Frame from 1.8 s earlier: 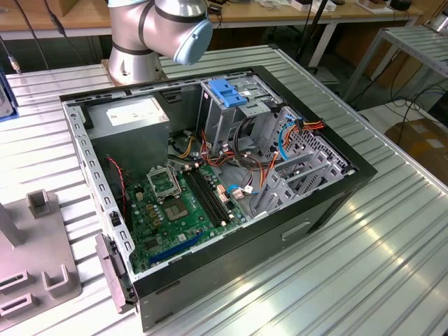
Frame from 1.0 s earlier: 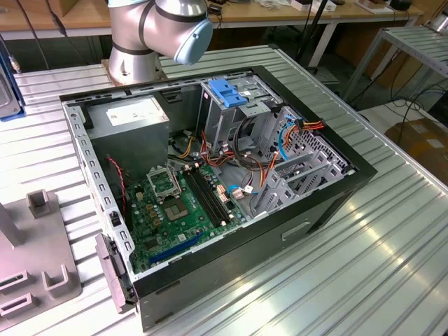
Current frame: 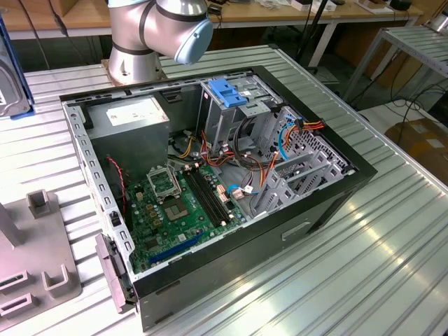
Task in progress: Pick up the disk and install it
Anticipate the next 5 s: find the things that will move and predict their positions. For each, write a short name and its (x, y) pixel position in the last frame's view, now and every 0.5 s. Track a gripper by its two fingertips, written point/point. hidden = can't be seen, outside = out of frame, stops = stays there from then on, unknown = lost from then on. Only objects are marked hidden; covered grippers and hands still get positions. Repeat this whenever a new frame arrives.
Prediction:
hard disk in blue caddy: (3, 73) (3, 68) (4, 64) (5, 60) (8, 56) (12, 55) (17, 53) (27, 52) (38, 52) (49, 51) (59, 50)
gripper: outside outside outside outside outside outside outside outside outside outside/(2, 35) (18, 21)/(22, 34)

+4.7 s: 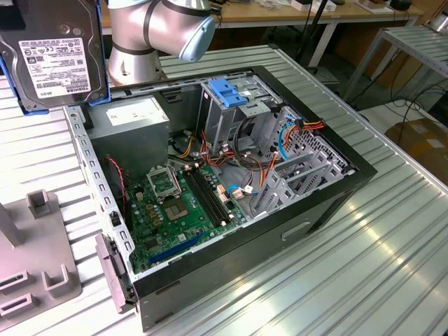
hard disk in blue caddy: (53, 50) (63, 50) (72, 49) (82, 48) (91, 47) (99, 46) (106, 45) (113, 44) (120, 44) (127, 43) (134, 42)
gripper: (12, 21)/(15, 34) (23, 21)/(27, 33) (33, 20)/(38, 32) (48, 19)/(53, 31) (57, 19)/(63, 30) (65, 18)/(71, 30) (73, 18)/(79, 29) (82, 17)/(88, 28) (91, 17)/(97, 28) (99, 16)/(105, 27) (105, 16)/(112, 27)

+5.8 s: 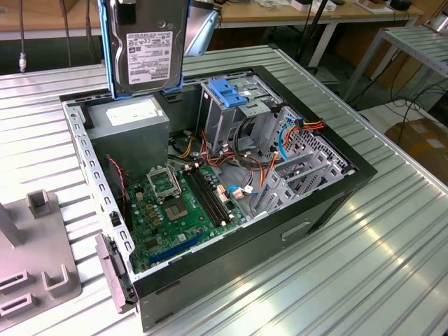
hard disk in blue caddy: (146, 41) (150, 41) (153, 41) (154, 41) (154, 42) (155, 42) (156, 43) (156, 44) (157, 44) stops
gripper: (119, 15)/(126, 26) (126, 15)/(133, 25) (127, 15)/(135, 25) (128, 15)/(135, 25) (129, 16)/(136, 27) (129, 17)/(137, 27) (130, 17)/(137, 28) (131, 18)/(138, 29) stops

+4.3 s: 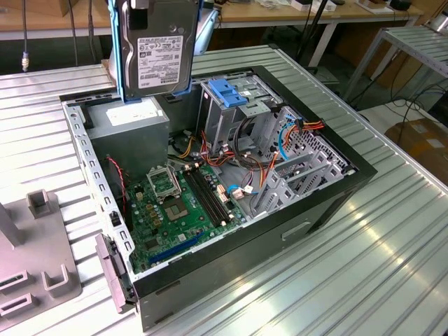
hard disk in blue caddy: (158, 45) (159, 46) (160, 47) (161, 48) (163, 49) (166, 51) (168, 53) (170, 54) (172, 55) (173, 57) (175, 58)
gripper: (132, 19)/(139, 30) (132, 20)/(140, 31) (133, 20)/(141, 31) (135, 22)/(143, 33) (137, 23)/(145, 35) (139, 25)/(147, 36) (141, 26)/(149, 38) (143, 28)/(152, 39) (145, 29)/(153, 41) (147, 30)/(155, 42) (148, 32)/(157, 43)

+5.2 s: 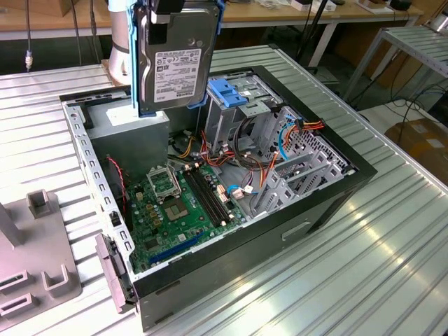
hard disk in blue caddy: (176, 59) (178, 60) (180, 62) (182, 64) (184, 65) (185, 66) (187, 68) (189, 70) (191, 72) (195, 73) (198, 74)
gripper: (149, 32)/(158, 44) (152, 34)/(161, 46) (154, 36)/(163, 48) (155, 37)/(164, 49) (157, 38)/(166, 50) (158, 39)/(168, 51) (160, 41)/(169, 53) (161, 43)/(171, 55) (165, 46)/(175, 59) (167, 47)/(177, 60) (172, 48)/(182, 61)

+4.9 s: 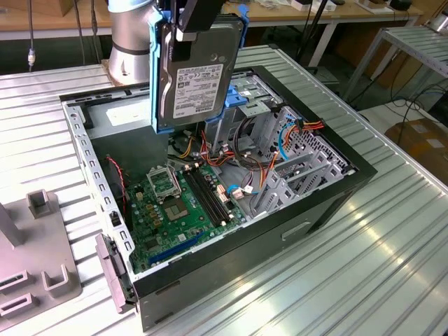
hard disk in blue caddy: (197, 74) (203, 73) (208, 73) (213, 72) (218, 72) (222, 72) (227, 73) (231, 74) (237, 78) (247, 84) (261, 96)
gripper: (170, 48)/(180, 61) (175, 48)/(185, 61) (179, 48)/(189, 60) (189, 47)/(199, 59) (197, 46)/(208, 58) (203, 45)/(214, 57) (209, 44)/(219, 56) (211, 47)/(222, 59) (217, 53)/(229, 65) (226, 56)/(237, 69) (243, 70)/(255, 82)

